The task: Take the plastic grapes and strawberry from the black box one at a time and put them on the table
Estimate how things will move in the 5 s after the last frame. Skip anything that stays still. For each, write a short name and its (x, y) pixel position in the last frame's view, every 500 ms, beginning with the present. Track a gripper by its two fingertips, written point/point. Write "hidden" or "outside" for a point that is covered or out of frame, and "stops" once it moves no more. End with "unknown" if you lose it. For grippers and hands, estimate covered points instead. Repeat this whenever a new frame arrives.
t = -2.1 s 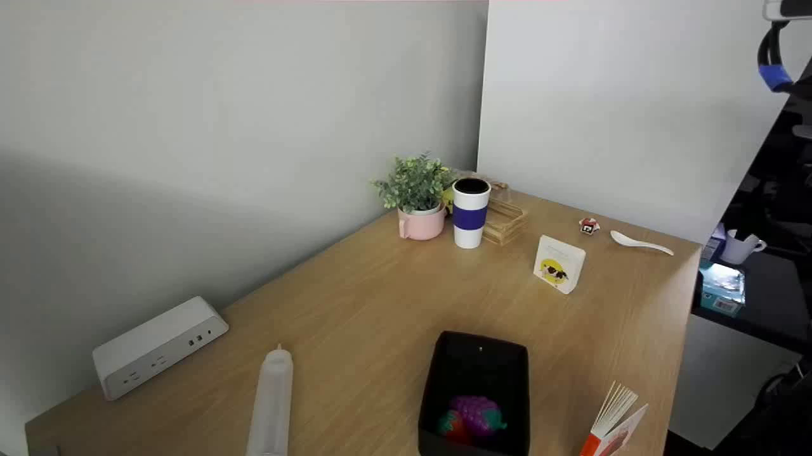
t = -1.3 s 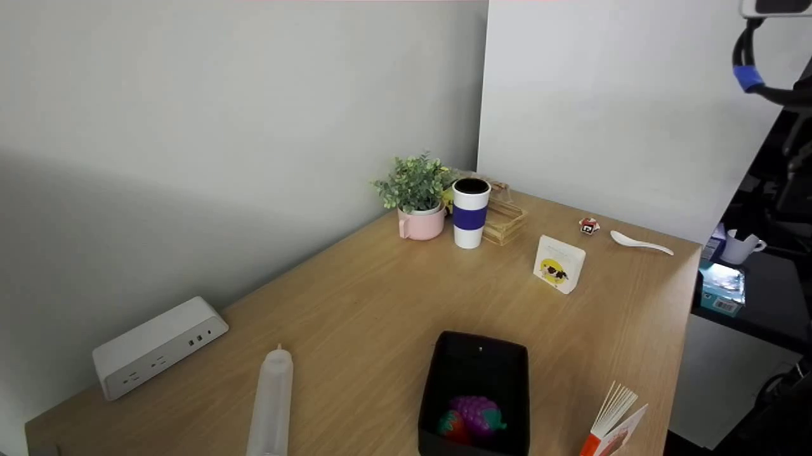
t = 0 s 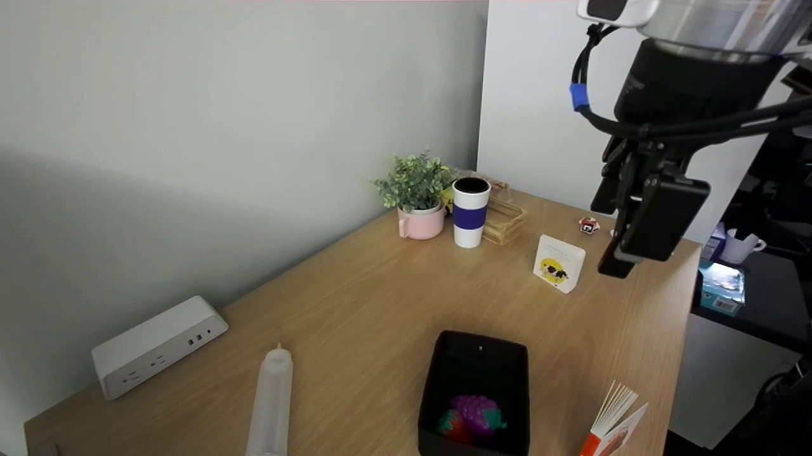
gripper: (597, 210)/(608, 268) (523, 266)/(528, 315) (485, 295)/(486, 344) (481, 305)/(481, 354) (468, 349)/(463, 395) (467, 366)/(462, 411) (472, 383)/(465, 427) (478, 386)/(471, 430) (523, 380)/(519, 425) (523, 379)/(519, 424) (507, 397)/(498, 446)

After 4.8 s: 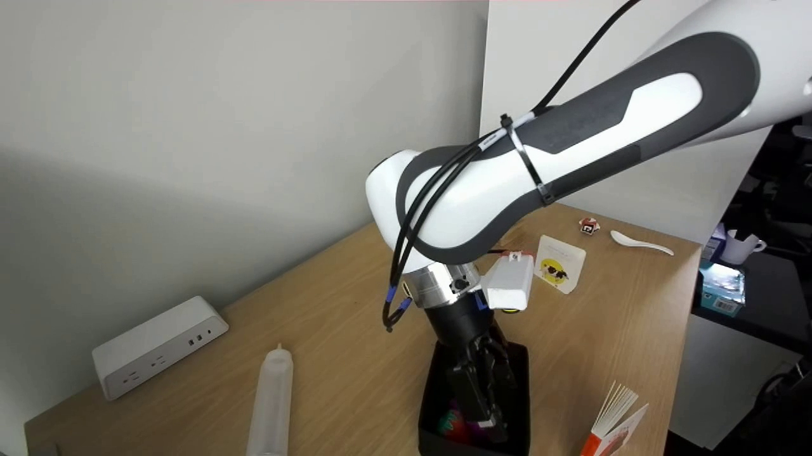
purple plastic grapes: (477, 414) (476, 414) (474, 414) (471, 414) (468, 414) (468, 414) (468, 414) (468, 414) (468, 412) (463, 406) (454, 405)
red plastic strawberry: (454, 428) (453, 428) (451, 428) (449, 427) (445, 426) (445, 426) (445, 426) (445, 426) (445, 426) (438, 432) (430, 437)
black plastic box: (475, 398) (474, 398) (473, 398) (470, 398) (467, 398) (467, 398) (467, 398) (467, 398) (466, 398) (462, 403) (455, 408)
gripper: (509, 388)/(501, 436) (509, 400)/(498, 448) (509, 400)/(496, 450) (501, 398)/(486, 448) (500, 394)/(483, 448) (507, 392)/(488, 448) (518, 386)/(500, 442) (505, 378)/(486, 429) (500, 389)/(483, 439) (494, 403)/(484, 434) (490, 409)/(484, 429)

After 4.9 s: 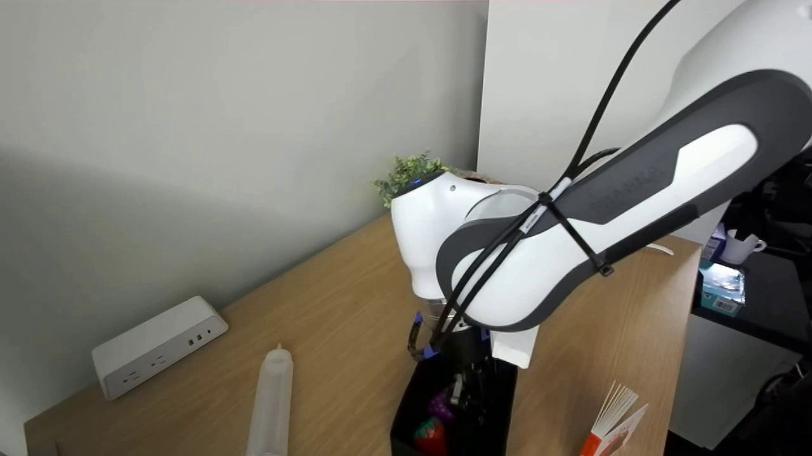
purple plastic grapes: (454, 404) (452, 411) (448, 415) (439, 410) (435, 394) (456, 349) (478, 325) (502, 333) (518, 341) (513, 349) (511, 352)
gripper: (490, 409)/(484, 429) (490, 414)/(484, 435) (487, 420)/(480, 443) (480, 409)/(473, 433) (476, 397)/(467, 421) (488, 364)/(475, 385) (521, 329)/(505, 345) (541, 349)/(524, 356) (547, 368)/(530, 373) (543, 367)/(518, 374) (546, 354)/(501, 367)

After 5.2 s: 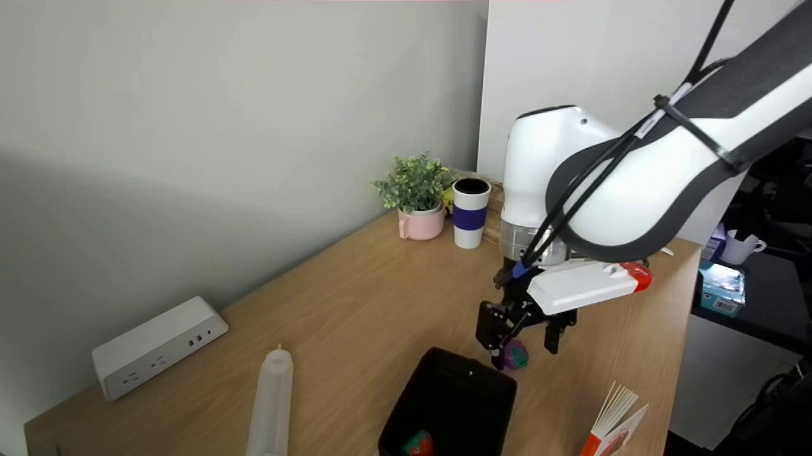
red plastic strawberry: (419, 447) (419, 447) (419, 447) (419, 447) (419, 447) (419, 447) hidden (409, 442) (411, 433) (412, 428) (414, 412)
black plastic box: (448, 417) (448, 417) (448, 417) (448, 417) (448, 417) (448, 417) (448, 417) (437, 415) (430, 417) stops
gripper: (548, 350)/(500, 366) (548, 345)/(497, 371) (524, 354)/(485, 397) (493, 386)/(474, 442) (499, 408)/outside (476, 408)/outside (450, 408)/outside (421, 409)/outside (416, 413)/(409, 450) stops

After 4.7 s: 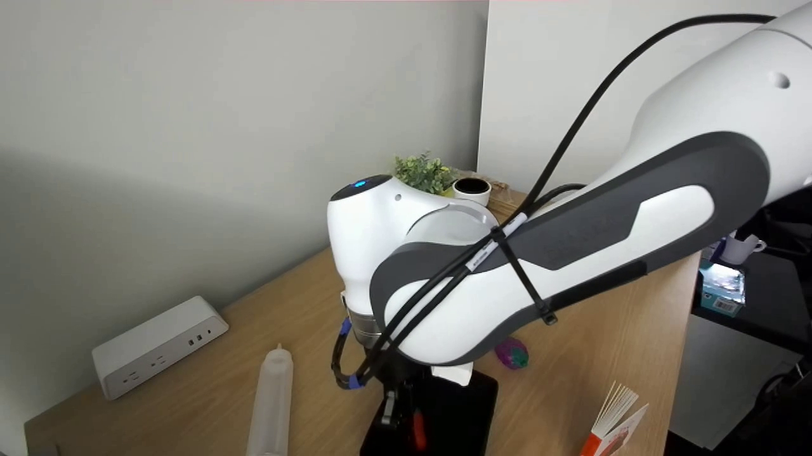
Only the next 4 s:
red plastic strawberry: (411, 428) (416, 397) (421, 367) (426, 338) (447, 343) (467, 347) (482, 352) (479, 359) (477, 361)
gripper: (416, 417)/(410, 445) (422, 409)/(412, 439) (423, 382)/(408, 412) (445, 323)/(424, 346) (483, 306)/(462, 322) (490, 340)/(472, 352) (492, 349)/(476, 361) (493, 346)/(465, 367) (484, 332)/(445, 362)

